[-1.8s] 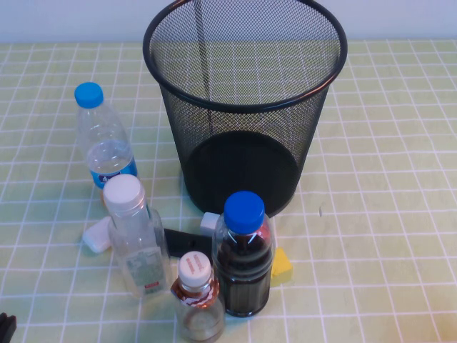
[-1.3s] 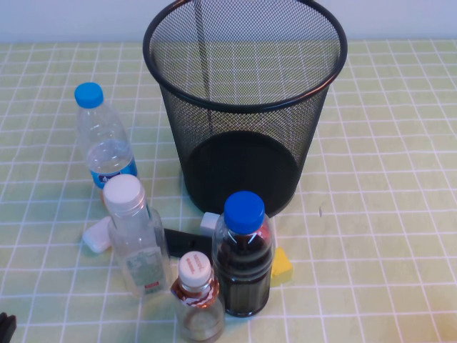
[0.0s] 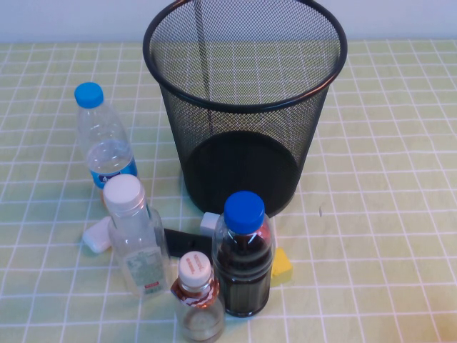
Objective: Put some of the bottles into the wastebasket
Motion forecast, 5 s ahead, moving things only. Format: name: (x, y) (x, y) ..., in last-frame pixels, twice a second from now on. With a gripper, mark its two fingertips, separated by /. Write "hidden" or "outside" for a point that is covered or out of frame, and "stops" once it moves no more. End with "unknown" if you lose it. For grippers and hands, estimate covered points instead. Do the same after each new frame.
tall clear bottle with white cap: (137, 238) (137, 238) (137, 238) (137, 238) (137, 238) (137, 238) (134, 232) (119, 199) (93, 143) (106, 56) (180, 23)
robot's left gripper: outside outside outside (66, 148)/(106, 161) (134, 184)/(179, 199) (142, 194)/(184, 210) (149, 197)/(177, 207) (123, 148)/(154, 157) (10, 103)/(50, 113) outside outside

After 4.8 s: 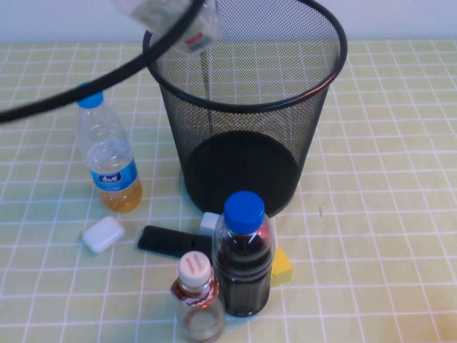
tall clear bottle with white cap: (166, 9) (202, 44) (223, 71) (218, 80) (214, 86) (246, 120) (257, 138) (243, 144) stops
robot's left gripper: outside outside (235, 16)/(264, 18) (233, 21)/(263, 24) (230, 22)/(261, 26) (219, 18)/(249, 22) outside (142, 98)/(143, 99) (154, 238)/(154, 238) (189, 296)/(189, 297) (177, 284)/(188, 301)

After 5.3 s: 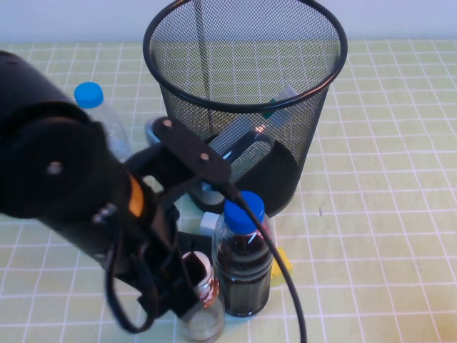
small Nescafe bottle with brown label: (199, 299) (199, 299) (199, 299) (189, 296) (184, 268) (165, 216) hidden hidden (252, 20) (244, 38) (262, 135)
robot's left gripper: (186, 285)/(221, 326) (214, 277)/(252, 313) (226, 289)/(247, 309) (218, 294)/(239, 315) (216, 237)/(239, 257) (174, 172)/(201, 193) (75, 80)/(108, 100) outside outside outside/(309, 5) outside/(301, 13)

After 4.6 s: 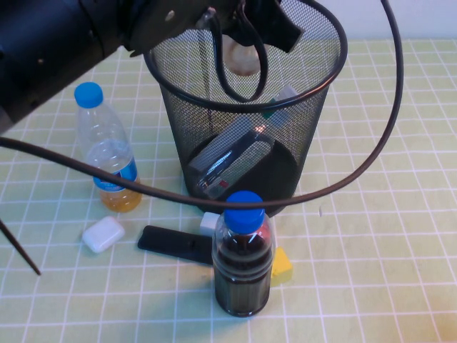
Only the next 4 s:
tall clear bottle with white cap: (242, 144) (239, 134) (235, 132) stops
small Nescafe bottle with brown label: (241, 39) (268, 159) (260, 163) (256, 165) stops
robot's left gripper: outside/(307, 8) outside/(280, 3) outside outside outside outside outside outside outside

